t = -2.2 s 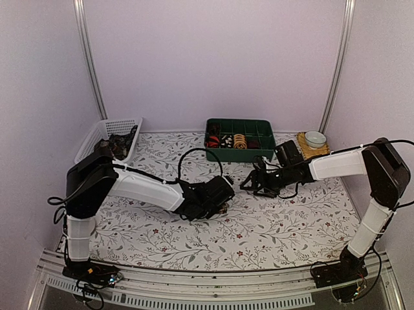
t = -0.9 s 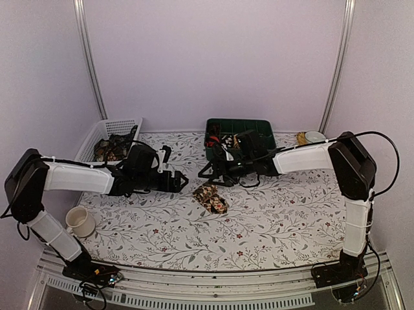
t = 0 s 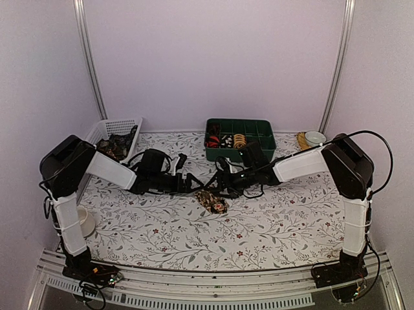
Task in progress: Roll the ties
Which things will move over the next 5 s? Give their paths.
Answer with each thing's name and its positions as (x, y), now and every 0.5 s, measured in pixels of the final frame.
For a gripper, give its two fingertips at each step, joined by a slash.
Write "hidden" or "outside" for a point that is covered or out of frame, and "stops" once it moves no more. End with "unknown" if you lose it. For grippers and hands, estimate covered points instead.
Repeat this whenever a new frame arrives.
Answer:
robot's left gripper: (189, 188)/(203, 186) (198, 189)/(208, 186) (198, 191)/(208, 188) (191, 181)/(202, 176) (173, 177)/(186, 172) (163, 180)/(177, 175) (160, 181)/(174, 176) (160, 185)/(175, 180) (167, 188)/(180, 183) (178, 189)/(190, 184) (182, 191)/(191, 188)
robot's right gripper: (205, 190)/(215, 195) (208, 195)/(217, 200) (208, 200)/(220, 204) (207, 187)/(227, 183) (191, 179)/(210, 172) (191, 197)/(208, 186) (197, 199)/(208, 190) (198, 201)/(205, 194) (194, 211)/(210, 194) (197, 197)/(214, 184) (193, 188)/(208, 180)

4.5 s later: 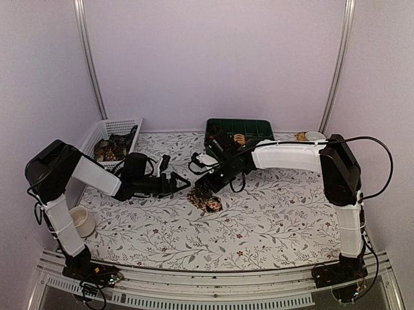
robot's left gripper: (178, 190)/(190, 185) (182, 192)/(191, 188) (184, 197)/(192, 193) (184, 197)/(192, 193) (184, 197)/(192, 194) (183, 196)/(193, 192) (188, 186)/(197, 181) (190, 192)/(198, 188) (191, 193)/(199, 189) (194, 194)/(202, 190) (195, 195)/(202, 191)
robot's right gripper: (197, 195)/(214, 182) (192, 188)/(208, 180) (191, 188)/(206, 180) (191, 193)/(205, 186) (188, 195)/(200, 191) (192, 197)/(206, 191) (199, 196)/(214, 189) (196, 189)/(206, 185) (194, 191)/(203, 189) (197, 203)/(207, 201) (198, 203)/(207, 202)

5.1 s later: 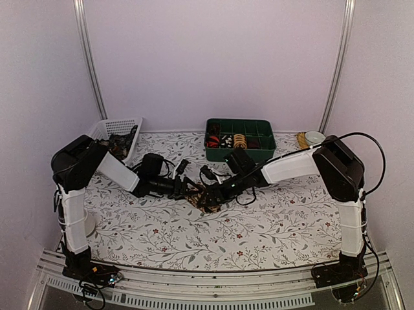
brown floral tie: (204, 200) (204, 200) (204, 200) (204, 200) (203, 199) (203, 198) (203, 198) (204, 198) (202, 198) (197, 190) (188, 174)
robot's left gripper: (195, 195)/(202, 191) (195, 195)/(201, 191) (195, 194)/(201, 191) (195, 195)/(201, 192) (195, 195)/(201, 192) (195, 194)/(201, 191) (195, 194)/(202, 191) (197, 194)/(201, 193) (196, 193)/(200, 193) (192, 184)/(197, 184) (184, 167)/(188, 168)
robot's right gripper: (198, 204)/(208, 203) (197, 202)/(206, 201) (196, 188)/(204, 188) (193, 183)/(201, 182) (194, 191)/(202, 190) (195, 197)/(203, 195) (194, 197)/(203, 196) (195, 198)/(203, 196) (207, 183)/(220, 182) (255, 119)/(272, 124) (258, 133)/(274, 137)

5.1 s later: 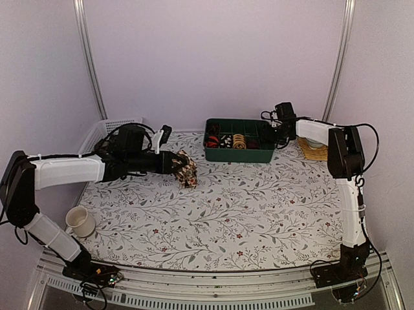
brown floral tie: (185, 169) (183, 166) (175, 150) (188, 148) (210, 160) (226, 174) hidden hidden hidden hidden hidden
green compartment box: (239, 140) (232, 142) (203, 169) (193, 181) (193, 181) (193, 181) (193, 181) (193, 181) (200, 182) (201, 182) (204, 183)
robot's left gripper: (181, 163)/(186, 163) (178, 160)/(184, 160) (169, 144)/(174, 142) (180, 142)/(186, 139) (214, 159)/(218, 154) (219, 169)/(224, 165) (222, 176)/(230, 173) (221, 183)/(229, 182) (229, 187)/(237, 188) (227, 185)/(243, 188) (228, 176)/(251, 179)
robot's right gripper: (259, 137)/(272, 140) (256, 150)/(263, 151) (233, 175)/(240, 175) (231, 165)/(253, 170) (267, 142)/(286, 152) (268, 146)/(288, 156) stops

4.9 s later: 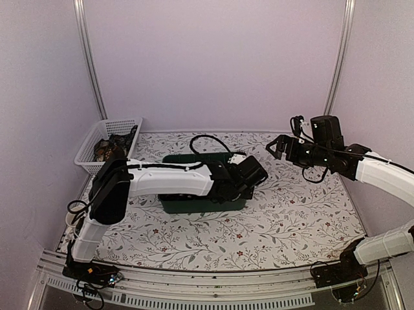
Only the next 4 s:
robot's left gripper: (226, 182)/(247, 185) (218, 160)/(246, 161) (155, 164)/(183, 160) (131, 174)/(156, 167) (146, 182)/(166, 175) (168, 182)/(183, 175) (145, 150)/(165, 144) (94, 162)/(118, 159) (88, 165)/(111, 162)
robot's right gripper: (266, 147)/(286, 155) (250, 157)/(269, 162) (224, 181)/(241, 183) (218, 189)/(236, 190) (218, 171)/(238, 171) (263, 147)/(283, 151) (292, 148)/(313, 154) (306, 173)/(328, 174) (312, 161)/(334, 162)

